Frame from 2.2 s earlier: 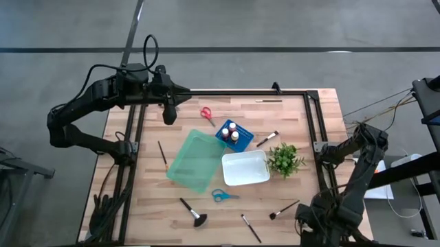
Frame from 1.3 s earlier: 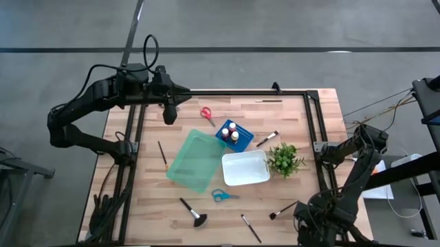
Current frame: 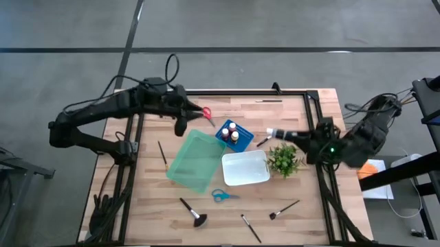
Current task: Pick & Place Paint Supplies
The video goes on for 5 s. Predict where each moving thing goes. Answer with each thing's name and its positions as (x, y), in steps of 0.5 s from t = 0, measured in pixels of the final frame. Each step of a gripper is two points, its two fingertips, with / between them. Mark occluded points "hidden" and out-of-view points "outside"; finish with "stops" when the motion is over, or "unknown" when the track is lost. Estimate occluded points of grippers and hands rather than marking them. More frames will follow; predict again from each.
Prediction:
dark paint bottle with white cap: (282, 134) (275, 95) (239, 76) (217, 72) (214, 74) (218, 85) (214, 110) (214, 109) (215, 110) (215, 110) (222, 107)
robot's left gripper: (204, 111)/(205, 117) (212, 91)/(210, 91) (215, 78)/(206, 81) (219, 72)/(212, 77) (218, 68)/(214, 72) (222, 74)/(219, 78) (221, 107)/(220, 113) (222, 107)/(221, 113) (222, 107)/(222, 114) (223, 105)/(222, 112) (214, 102)/(215, 116)
robot's right gripper: (287, 136)/(289, 133) (279, 100)/(281, 95) (244, 83)/(245, 77) (224, 77)/(225, 70) (220, 79)/(222, 72) (225, 77)/(229, 65) (232, 104)/(231, 89) (214, 109)/(212, 97) (210, 109)/(209, 99) (210, 107)/(209, 102) (217, 103)/(217, 98)

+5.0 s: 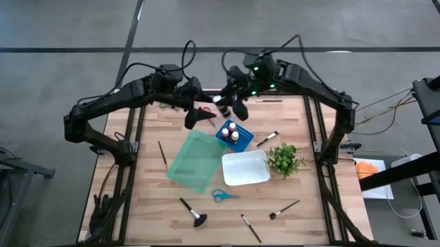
dark paint bottle with white cap: (222, 107) (234, 114) (246, 120) (250, 125) (249, 128) (249, 129) (248, 130) (245, 132) (244, 135) stops
robot's left gripper: (214, 102)/(215, 116) (201, 91)/(205, 107) (201, 83)/(206, 98) (200, 78)/(206, 93) (201, 75)/(207, 89) (201, 76)/(207, 90) (205, 81)/(211, 94) (205, 85)/(212, 97) stops
robot's right gripper: (217, 103)/(217, 98) (237, 101)/(237, 97) (246, 116)/(247, 111) (250, 123)/(251, 118) (245, 126)/(246, 122) (249, 126)/(249, 122) (246, 128)/(245, 123) (244, 131)/(243, 127) (243, 135)/(241, 131) (243, 136)/(241, 129) (244, 132)/(241, 123)

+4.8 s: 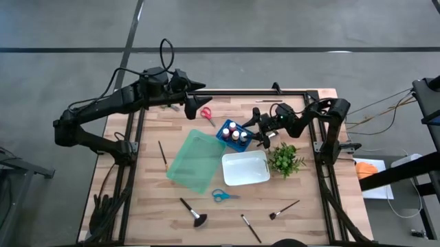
robot's left gripper: (205, 86)/(211, 98) (205, 86)/(211, 99) (203, 84)/(209, 95) (191, 85)/(200, 96) (187, 87)/(198, 94) (194, 84)/(203, 90) stops
robot's right gripper: (243, 136)/(240, 127) (252, 115)/(250, 105) (261, 96)/(263, 96) (276, 107)/(282, 107) (275, 110)/(282, 111) (274, 115)/(282, 117) (277, 130)/(286, 132) (273, 131)/(282, 134) (273, 131)/(279, 133) (275, 135)/(278, 136) (271, 133)/(275, 134)

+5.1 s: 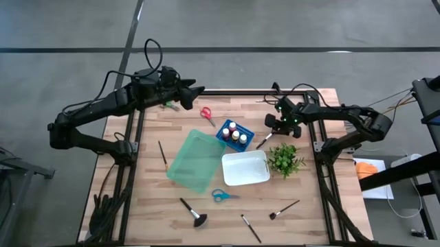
black flat brush with silver ferrule: (265, 140) (265, 140) (269, 120) (267, 108) (240, 128) (213, 148) (196, 161) (195, 163) (198, 161) (202, 157) (202, 156)
robot's left gripper: (195, 81)/(204, 88) (196, 81)/(204, 88) (196, 81)/(204, 88) (194, 78)/(204, 86) (188, 71)/(199, 78) (164, 50)/(177, 56) (163, 52)/(176, 58) (161, 53)/(174, 59) (162, 53)/(174, 60) (167, 73)/(178, 84) (160, 118)/(164, 131)
robot's right gripper: (271, 133)/(275, 134) (272, 132)/(272, 132) (278, 110)/(278, 110) (274, 96)/(274, 96) (233, 112)/(233, 112) (203, 138)/(203, 138) (195, 146)/(195, 146) (195, 146)/(195, 146) (194, 147)/(196, 147) (194, 141)/(198, 138) (211, 127)/(214, 123)

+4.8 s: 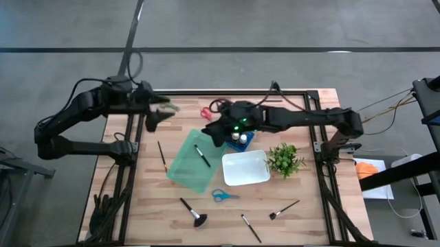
robot's left gripper: (170, 102)/(174, 115) (155, 139)/(154, 152) (163, 162)/(158, 173) (164, 161)/(160, 171) (164, 154)/(170, 162) (155, 156)/(165, 153) (163, 162)/(169, 158) (162, 170)/(167, 168) (164, 173)/(169, 171) (166, 175)/(169, 174) (166, 167)/(166, 166)
robot's right gripper: (203, 130)/(206, 126) (219, 125)/(222, 120) (224, 125)/(226, 120) stops

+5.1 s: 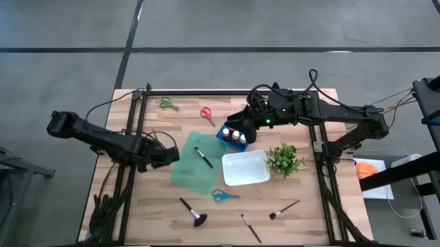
thin paintbrush with orange bristles: (158, 147) (180, 128) (197, 145) (198, 153) (199, 160) stops
robot's left gripper: (167, 163)/(167, 163) (182, 154)/(182, 154) (191, 170)/(192, 170) (187, 163)/(193, 166) (192, 144)/(192, 144) (195, 139)/(195, 139) (190, 138)/(190, 138) (188, 138)/(188, 138) (191, 135)/(191, 135) (161, 157)/(161, 157) (162, 177)/(162, 177)

